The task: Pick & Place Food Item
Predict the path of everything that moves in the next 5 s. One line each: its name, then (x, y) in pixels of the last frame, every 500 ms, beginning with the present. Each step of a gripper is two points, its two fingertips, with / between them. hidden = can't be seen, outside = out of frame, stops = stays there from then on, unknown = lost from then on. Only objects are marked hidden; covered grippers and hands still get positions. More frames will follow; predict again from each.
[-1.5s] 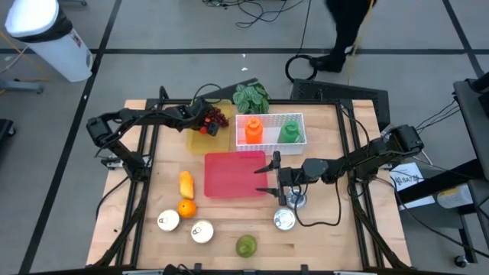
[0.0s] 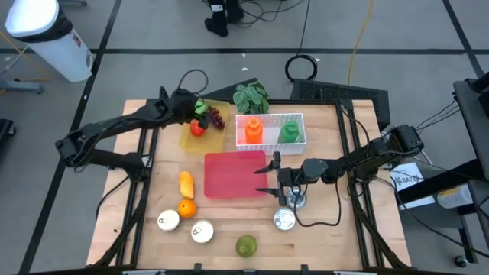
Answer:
robot's left gripper: (196, 109)/(210, 116) (154, 131)/(171, 134) (161, 139)/(177, 141) (177, 137)/(191, 139) (183, 137)/(196, 142) (190, 134)/(199, 145) (201, 134)/(208, 149) (211, 139)/(218, 151) (213, 140)/(221, 152) (215, 144)/(221, 156) (215, 144)/(221, 156)
robot's right gripper: (255, 188)/(253, 174) (255, 189)/(253, 174) (255, 189)/(253, 174) (255, 188)/(253, 174) (255, 189)/(253, 174) (262, 193)/(261, 178) (300, 199)/(301, 195) (307, 209)/(307, 209) (291, 199)/(291, 199) (297, 194)/(297, 194) (304, 197)/(304, 197)

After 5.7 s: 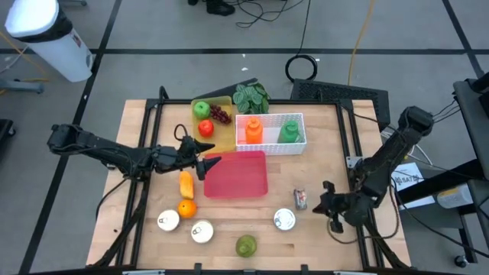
silver can: (300, 199) (300, 201) (300, 200) (300, 200) (299, 197) (298, 194) (297, 191) (295, 188) stops
robot's right gripper: (312, 212)/(312, 212) (320, 239)/(314, 231) (304, 223)/(303, 207) (306, 205)/(309, 193) (307, 200)/(311, 188) (300, 203)/(305, 192) (296, 203)/(301, 192) (306, 191)/(313, 181) (299, 194)/(305, 184) (295, 194)/(301, 182) (296, 191)/(298, 184)

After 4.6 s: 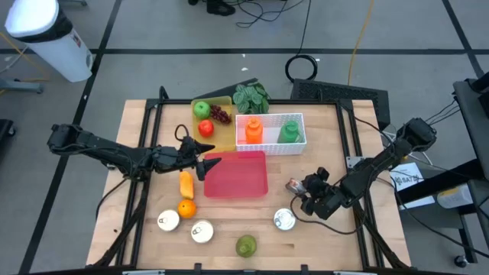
silver can: (296, 187) (291, 186) (259, 178) (255, 170) (252, 167) stops
silver can: (284, 219) (284, 219) (284, 219) (284, 219) (284, 219) (284, 219) (284, 219) (284, 219) (284, 218) (283, 211) (279, 210)
robot's right gripper: (295, 193)/(301, 182) (292, 191)/(294, 183) (264, 182)/(264, 174) (257, 172)/(257, 166) (255, 175)/(255, 162) (256, 181)/(258, 168) (293, 239)/(284, 224) (295, 234)/(288, 221) (291, 225)/(289, 222) (287, 222)/(287, 222) (285, 218)/(285, 218)

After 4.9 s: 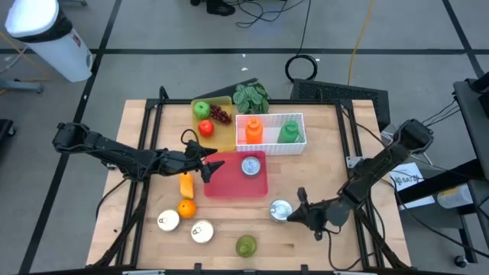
silver can: (280, 211) (272, 208) (268, 207) (268, 208) (265, 209) (260, 207) (255, 187) (250, 167) (251, 175) (251, 183) (251, 185)
robot's right gripper: (286, 220)/(286, 220) (269, 193)/(269, 193) (267, 198)/(267, 195) (271, 214)/(264, 200) (272, 211)/(268, 204) (260, 203)/(258, 196) (249, 171)/(248, 165) (252, 170)/(251, 159) (253, 180)/(253, 166) (252, 184)/(251, 170) (253, 189)/(252, 174)

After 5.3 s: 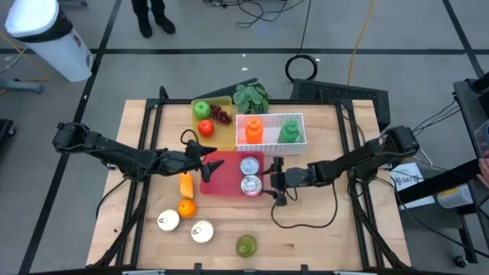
yellow mango: (186, 184) (186, 184) (186, 184) (186, 184) (186, 184) (186, 184) (186, 184) (186, 184) (186, 184) (180, 193) (179, 193)
robot's left gripper: (218, 149)/(224, 161) (218, 149)/(224, 161) (218, 149)/(224, 161) (218, 149)/(224, 161) (218, 149)/(224, 161) (221, 155)/(225, 169) (225, 156)/(226, 171) (198, 176)/(207, 186) (172, 179)/(188, 182) (176, 185)/(191, 188) (175, 185)/(185, 188)
robot's right gripper: (259, 190)/(259, 175) (265, 185)/(266, 170) (267, 184)/(267, 169) (267, 184)/(267, 169) (277, 185)/(277, 171) (280, 192)/(279, 178) (276, 184)/(276, 170) stops

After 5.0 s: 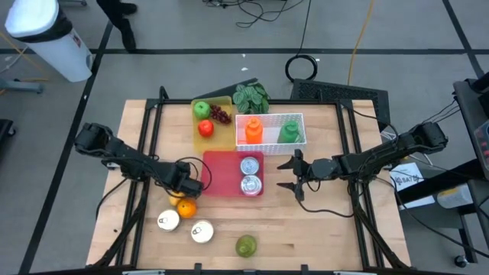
yellow mango: (179, 193) (197, 157) (215, 121) (219, 127) (223, 134) stops
robot's left gripper: (175, 185)/(185, 188) (184, 152)/(194, 154) (214, 114)/(223, 118) (222, 121)/(231, 123) (221, 118)/(235, 125) (200, 140)/(211, 151) (189, 186)/(199, 200) (183, 201)/(196, 214) (186, 204)/(199, 217) (185, 202)/(198, 215) (181, 200)/(192, 210)

